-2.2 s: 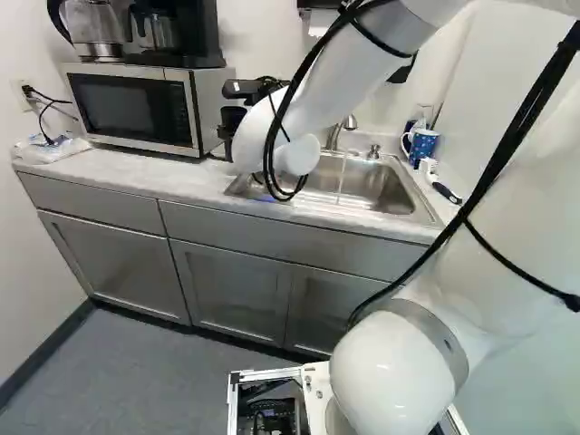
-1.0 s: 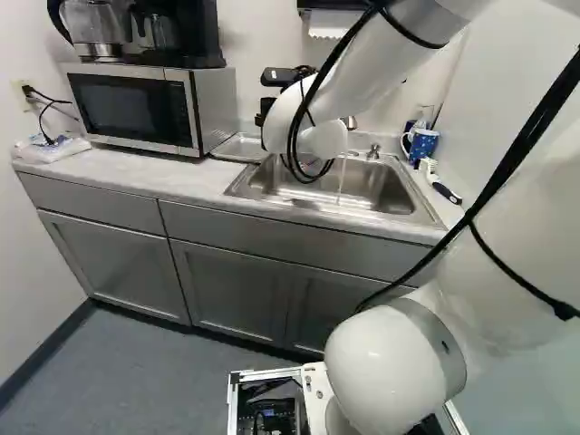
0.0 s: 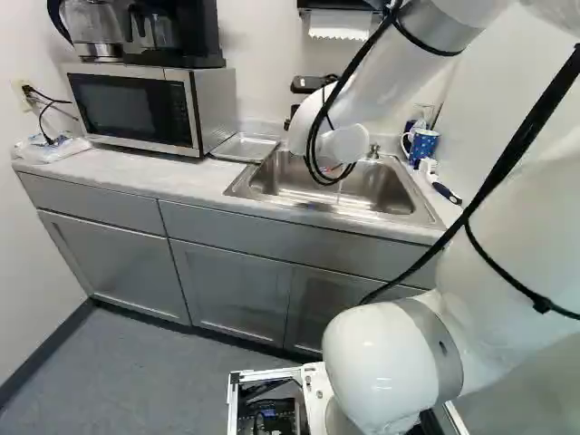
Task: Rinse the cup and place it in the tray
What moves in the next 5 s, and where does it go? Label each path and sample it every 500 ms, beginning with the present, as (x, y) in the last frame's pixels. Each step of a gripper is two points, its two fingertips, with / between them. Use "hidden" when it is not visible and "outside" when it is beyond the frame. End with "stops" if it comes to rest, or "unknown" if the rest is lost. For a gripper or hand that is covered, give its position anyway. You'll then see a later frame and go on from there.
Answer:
black robot gripper: (289, 125)/(313, 127) (294, 136)/(318, 138) (299, 146)/(323, 148) (304, 154)/(328, 156) (310, 158)/(333, 161) (316, 159)/(340, 162) (323, 160)/(346, 163) stops

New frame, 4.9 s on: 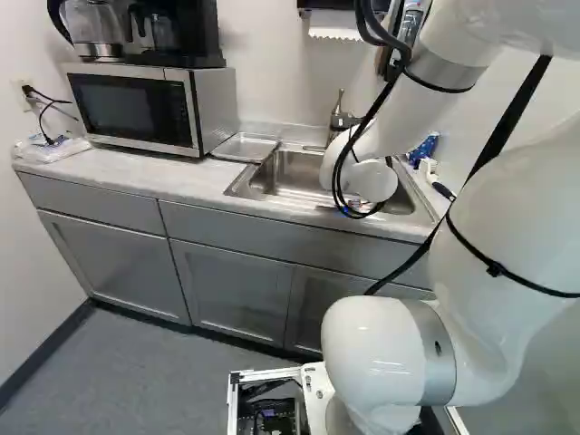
dark blue cup: hidden hidden hidden hidden hidden hidden hidden hidden hidden (313, 155) (304, 144)
black robot gripper: (323, 160)/(346, 163) (323, 160)/(346, 163) (323, 160)/(346, 163) (323, 160)/(346, 163) (323, 160)/(346, 163) (323, 160)/(346, 163) (323, 160)/(346, 163) (321, 160)/(345, 163) (312, 157)/(336, 160) (301, 150)/(325, 153) (292, 140)/(316, 142)

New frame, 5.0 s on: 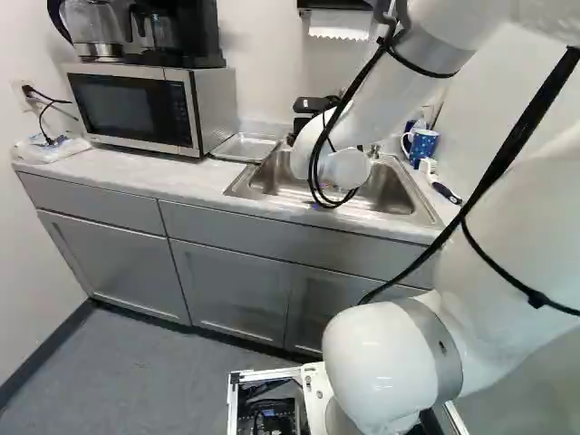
dark blue cup: (304, 144) (304, 133) (291, 127) (285, 124) (282, 123) (280, 123) (278, 122) (276, 120) (275, 118) stops
black robot gripper: (292, 140)/(316, 142) (292, 130)/(316, 131) (279, 122)/(303, 124) (274, 118)/(297, 122) (272, 115)/(295, 124) (272, 112)/(292, 125) (272, 109)/(289, 127) (273, 107)/(286, 127) (275, 105)/(283, 128) (278, 104)/(280, 128) (281, 104)/(277, 127)

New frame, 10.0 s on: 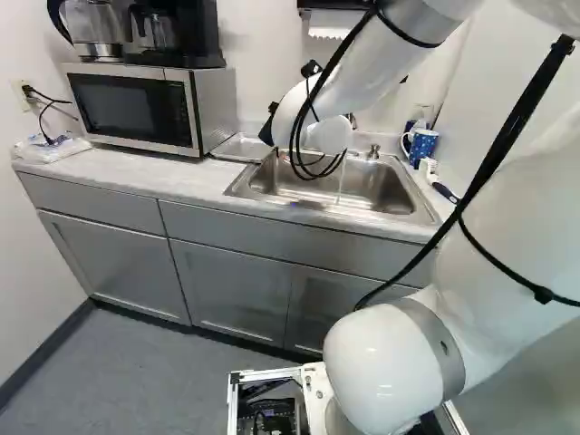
dark blue cup: (278, 122) (280, 122) (283, 122) (279, 121) (272, 119) (263, 120) (256, 126) (253, 134) stops
black robot gripper: (272, 110)/(290, 126) (272, 113)/(292, 124) (272, 117)/(295, 121) (268, 116)/(291, 119) (261, 114)/(283, 116) (252, 115)/(274, 117) (245, 121)/(266, 123) (243, 129)/(264, 130) (243, 129)/(264, 130) (236, 129)/(271, 130) (234, 123)/(273, 125)

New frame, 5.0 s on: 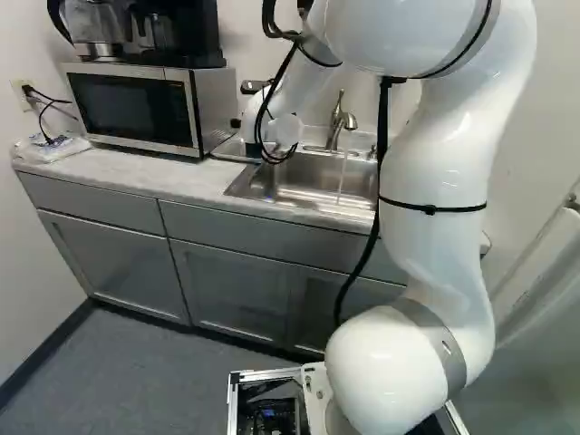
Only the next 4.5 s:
black robot gripper: (234, 123)/(273, 125) (234, 115)/(274, 117) (234, 109)/(274, 111) (235, 101)/(275, 103) (237, 92)/(278, 94) (243, 82)/(284, 84) (252, 76)/(294, 77) (265, 68)/(307, 70) (278, 61)/(322, 64) (289, 56)/(333, 59)

